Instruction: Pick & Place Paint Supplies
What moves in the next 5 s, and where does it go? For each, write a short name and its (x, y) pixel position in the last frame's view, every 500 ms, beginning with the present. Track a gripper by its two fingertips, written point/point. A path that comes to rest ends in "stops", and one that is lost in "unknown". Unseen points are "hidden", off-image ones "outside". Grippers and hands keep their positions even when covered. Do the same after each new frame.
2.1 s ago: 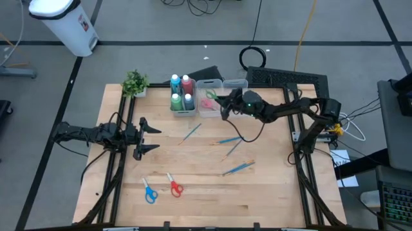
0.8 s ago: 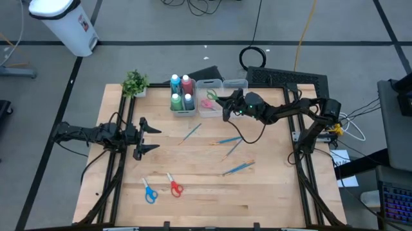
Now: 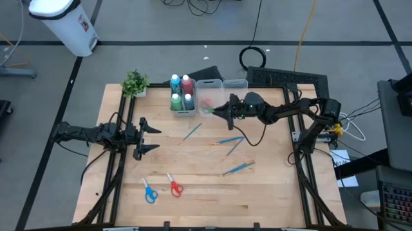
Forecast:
green scissors: (212, 110) (214, 128) (211, 125) (209, 111) (212, 99) (211, 99) (210, 104) (209, 108) stops
robot's right gripper: (212, 111)/(213, 110) (216, 127)/(215, 126) (216, 136)/(215, 135) (209, 108)/(210, 107) (209, 101)/(210, 99) (211, 99)/(213, 97) (211, 100)/(213, 97) (211, 103)/(213, 100) (204, 126)/(205, 121) (207, 163)/(205, 150) (208, 165)/(205, 153)

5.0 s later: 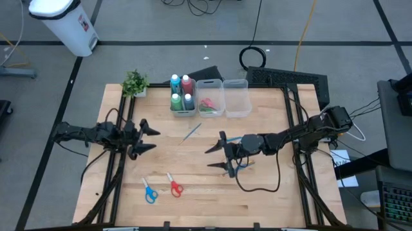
blue scissors: (149, 192) (149, 192) (149, 192) (150, 191) (154, 189) (156, 187) (159, 184) (166, 177) (178, 157) (190, 126) (196, 125)
robot's left gripper: (160, 134)/(156, 146) (166, 151)/(161, 161) (157, 187)/(151, 200) (151, 187)/(147, 200) (153, 182)/(151, 195) (153, 184)/(153, 188) (153, 184)/(153, 187) (163, 178)/(163, 181) (180, 157)/(180, 160) (188, 123)/(190, 126) (192, 121)/(194, 124)
robot's right gripper: (208, 165)/(205, 153) (208, 164)/(205, 152) (207, 162)/(205, 152) (207, 162)/(205, 152) (207, 162)/(206, 152) (207, 162)/(206, 152) (207, 162)/(206, 152) (207, 162)/(206, 152) (207, 162)/(205, 152) (206, 154)/(206, 144) (204, 141)/(206, 132)

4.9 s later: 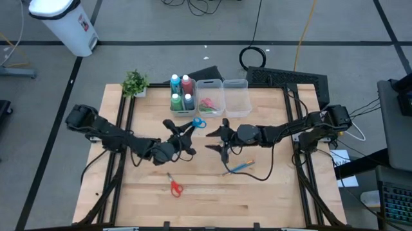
blue scissors: (196, 125) (198, 126) (199, 127) (199, 127) (200, 126) (201, 128) (202, 130) (205, 131) (211, 130) (213, 125) (216, 110)
robot's left gripper: (193, 122)/(194, 124) (194, 122)/(195, 124) (197, 124)/(198, 126) (198, 125)/(200, 128) (198, 125)/(200, 127) (200, 127)/(204, 134) (202, 129)/(207, 142) (198, 131)/(202, 146) (182, 123)/(186, 138) (177, 124)/(180, 138) (172, 110)/(174, 123)
robot's right gripper: (205, 145)/(206, 136) (204, 132)/(207, 123) (204, 130)/(206, 122) (202, 129)/(204, 122) (203, 126)/(203, 124) (202, 127)/(203, 126) (203, 127)/(203, 127) (206, 129)/(206, 128) (211, 128)/(211, 128) (212, 125)/(213, 125) (215, 110)/(216, 110)

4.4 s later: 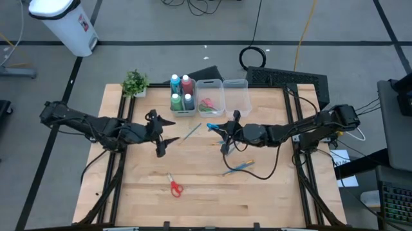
blue scissors: (212, 128) (215, 113) (218, 98) (217, 94) (215, 97) (214, 99) (214, 102) stops
robot's left gripper: (176, 123)/(179, 137) (173, 110)/(176, 124) (171, 106)/(173, 118) stops
robot's right gripper: (212, 126)/(212, 126) (215, 112)/(216, 112) (216, 96)/(217, 96) (217, 89)/(218, 88) (212, 97)/(213, 96) (214, 98)/(214, 98) (213, 100)/(213, 100) stops

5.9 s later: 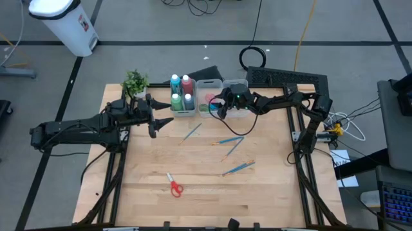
red scissors: (174, 186) (174, 186) (174, 186) (174, 186) (176, 185) (177, 184) (182, 176) (188, 164) (195, 150) (195, 127) (200, 114)
robot's left gripper: (171, 105)/(173, 118) (171, 105)/(173, 118) (171, 105)/(173, 117) (183, 141)/(179, 153) (181, 175)/(173, 186) (174, 169)/(169, 180) (175, 170)/(174, 173) (178, 163)/(178, 164) (188, 152)/(188, 152) (193, 132)/(193, 132) (197, 118)/(197, 118)
robot's right gripper: (211, 102)/(214, 96) (206, 105)/(209, 98) (204, 123)/(202, 115) (204, 123)/(202, 115) (204, 123)/(202, 115) (204, 123)/(202, 115) (204, 123)/(202, 115) (204, 123)/(202, 115) (206, 120)/(205, 112) (222, 110)/(224, 102) (221, 109)/(223, 101)

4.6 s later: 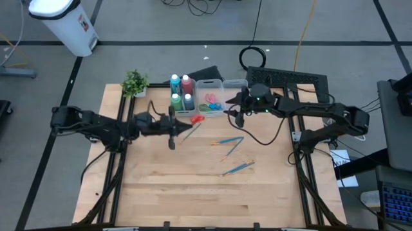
red scissors: (195, 122) (202, 112) (209, 118) (210, 119) (210, 119) (210, 119) (210, 118) (211, 118) (211, 117) (213, 116) (216, 108)
robot's left gripper: (192, 127)/(192, 127) (200, 117)/(200, 117) (206, 123)/(206, 123) (206, 123)/(206, 124) (206, 122)/(206, 123) (206, 122)/(206, 122) (206, 122)/(206, 123) (206, 122)/(206, 123) (204, 115)/(206, 122) (204, 114)/(206, 125) (192, 110)/(196, 120)
robot's right gripper: (223, 110)/(225, 101) (221, 112)/(222, 103) (216, 119)/(216, 109) (211, 122)/(210, 112) (211, 121)/(210, 111) (211, 119)/(210, 113) (210, 117)/(210, 116) (210, 117)/(210, 116) (210, 116)/(210, 115) (213, 114)/(213, 113) (215, 107)/(215, 107)

